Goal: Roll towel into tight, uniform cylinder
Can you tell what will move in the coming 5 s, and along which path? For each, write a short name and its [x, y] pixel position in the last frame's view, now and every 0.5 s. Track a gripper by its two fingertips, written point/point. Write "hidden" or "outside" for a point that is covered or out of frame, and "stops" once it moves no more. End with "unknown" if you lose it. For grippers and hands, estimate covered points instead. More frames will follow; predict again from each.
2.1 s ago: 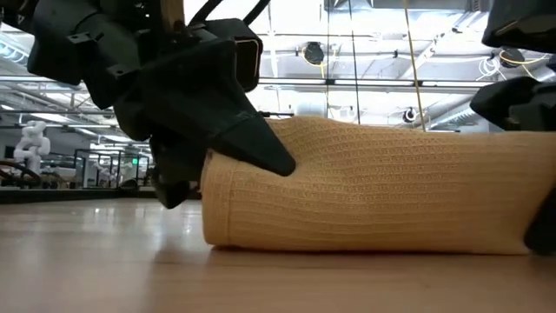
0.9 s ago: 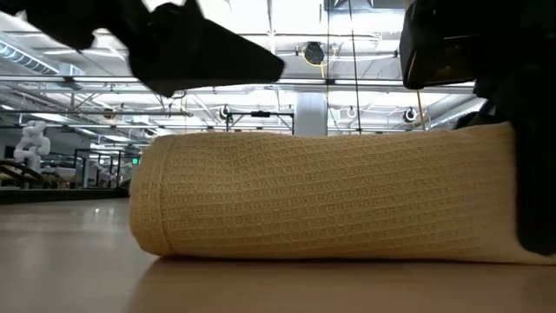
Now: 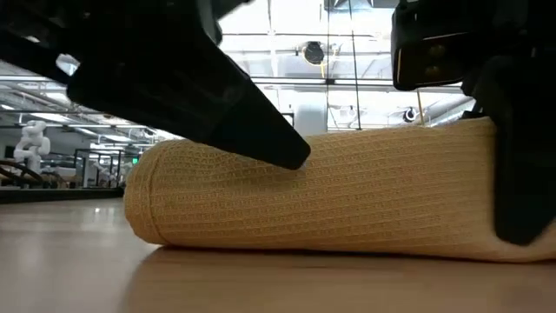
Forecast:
yellow waffle-weave towel: [356, 193] [347, 189] [331, 179] [324, 187] [326, 197] [328, 199] [333, 193] [338, 192] [345, 200] [352, 208] [356, 201]
robot's left gripper: [308, 144]/[312, 126] [295, 181]/[290, 173] [253, 164]/[251, 153] [259, 181]/[259, 171] [257, 186]/[258, 176] [260, 184]/[262, 174] [307, 105]/[308, 34] outside [267, 100]/[236, 27] [279, 186]/[280, 213] [295, 210]/[302, 210]
robot's right gripper: [510, 231]/[508, 232] [501, 228]/[497, 229] outside outside outside outside/[501, 172] outside/[515, 223] outside/[513, 228] outside/[510, 231] outside/[512, 233] outside/[516, 182]

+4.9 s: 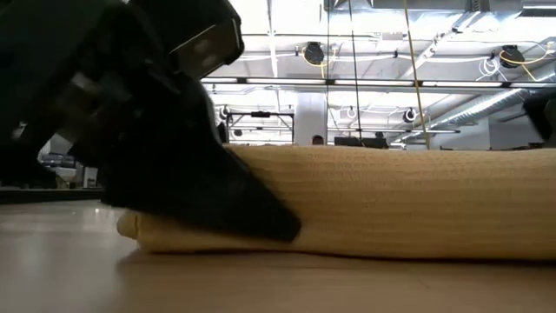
yellow waffle-weave towel: [356, 203] [356, 194] [352, 181] [326, 180] [300, 178] [289, 184] [279, 190] [281, 203] [300, 208] [311, 207] [320, 204]
robot's left gripper: [292, 209]/[298, 213] [322, 205]/[330, 190] [354, 158]/[364, 131] [362, 135]/[371, 100] [337, 143]/[343, 21] [239, 131]/outside outside [215, 85]/[113, 2] [225, 153]/[170, 186] [203, 192]/[184, 214] [203, 216]/[195, 222]
robot's right gripper: outside/[516, 207] outside outside outside outside outside outside [488, 234]/[487, 235] [483, 231]/[483, 232] [486, 163]/[470, 178] outside

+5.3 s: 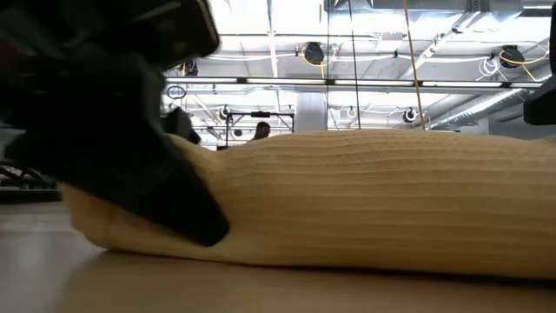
yellow waffle-weave towel: [326, 203] [344, 201] [352, 203] [334, 196] [317, 198] [321, 210] [322, 209] [326, 210] [334, 211] [353, 198] [363, 195]
robot's left gripper: [224, 225]/[220, 225] [256, 212]/[256, 207] [259, 208]/[261, 199] [215, 131]/[199, 67] [246, 85]/[220, 32] [239, 167]/[205, 184] [253, 150]/[226, 162] [249, 173]/[213, 210] [249, 209]/[240, 226] [261, 229]/[262, 227] [285, 227]/[293, 211]
robot's right gripper: outside/[538, 110] outside/[516, 159] [529, 225]/[491, 215] [511, 233]/[495, 234] [480, 232]/[473, 238] [465, 219]/[460, 229] [471, 224]/[465, 235] [476, 227]/[470, 237] [504, 225]/[482, 233] outside/[551, 105] outside

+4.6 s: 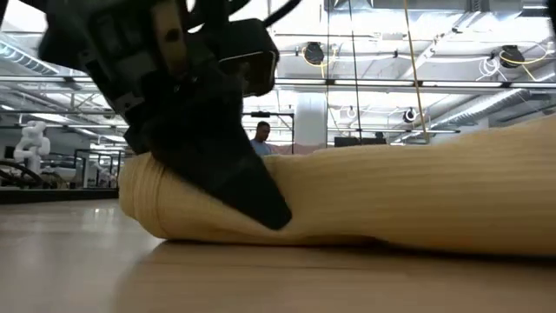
yellow waffle-weave towel: [356, 195] [364, 196] [372, 196] [372, 197] [367, 194] [361, 193] [358, 195] [358, 196] [359, 194] [363, 190] [366, 186]
robot's left gripper: [266, 231]/[269, 226] [286, 226]/[294, 209] [289, 223]/[297, 205] [301, 215]/[309, 196] [287, 165]/[288, 88] [312, 33]/outside [291, 143]/[284, 151] [291, 163]/[288, 177] [303, 179]/[303, 177] [307, 174]/[308, 167] [300, 163]/[302, 156]
robot's right gripper: outside outside outside/[481, 148] [500, 228]/[455, 196] [479, 228]/[475, 225] [445, 213]/[441, 213] [426, 215]/[424, 216] [427, 216]/[424, 216] [487, 233]/[463, 229] outside/[509, 100] outside/[514, 106]

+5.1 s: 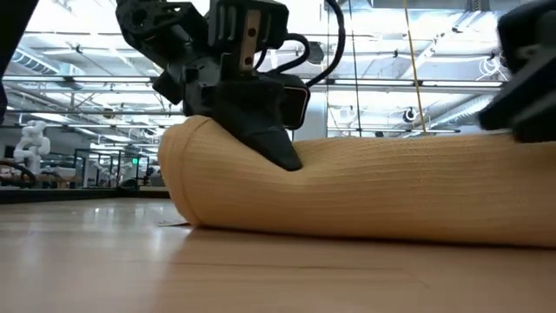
yellow waffle-weave towel: [367, 185] [362, 187] [360, 190] [361, 191] [362, 193] [362, 199] [363, 204] [363, 209] [363, 213] [366, 208] [369, 203]
robot's left gripper: [294, 165]/[296, 157] [292, 164]/[294, 156] [306, 157]/[311, 122] [269, 176]/[274, 130] [290, 53]/[293, 18] [345, 69]/[364, 41] [361, 153]/[386, 137] [361, 121]/[365, 118] [326, 195]/[328, 194] [332, 191]/[333, 191] [349, 128]/[351, 127]
robot's right gripper: [519, 127]/[487, 120] [402, 149]/[402, 149] [415, 193]/[415, 193] [421, 199]/[421, 199] [424, 202]/[424, 202] [424, 203]/[424, 203] [424, 204]/[424, 204] [424, 204]/[424, 204] [424, 205]/[424, 205] [401, 79]/[401, 79] [372, 161]/[372, 161]

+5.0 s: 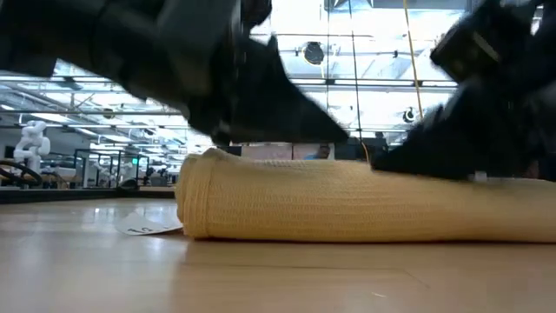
robot's left gripper: [349, 128]/[351, 127] [304, 195]/[305, 195] [302, 20]/[303, 18] outside [275, 18]/[275, 16] [248, 58]/[248, 57] [220, 75]/[219, 74] [182, 76]/[181, 75] [170, 71]/[169, 70] [156, 75]/[155, 74] [149, 65]/[148, 64]
robot's right gripper: [372, 161]/[372, 161] [376, 212]/[376, 212] [367, 83]/[367, 83] [435, 28]/[435, 28] [468, 35]/[468, 35] [489, 61]/[489, 61] [466, 68]/[466, 68] [439, 81]/[439, 81] [442, 81]/[442, 81] [459, 67]/[459, 67] [460, 64]/[460, 64]

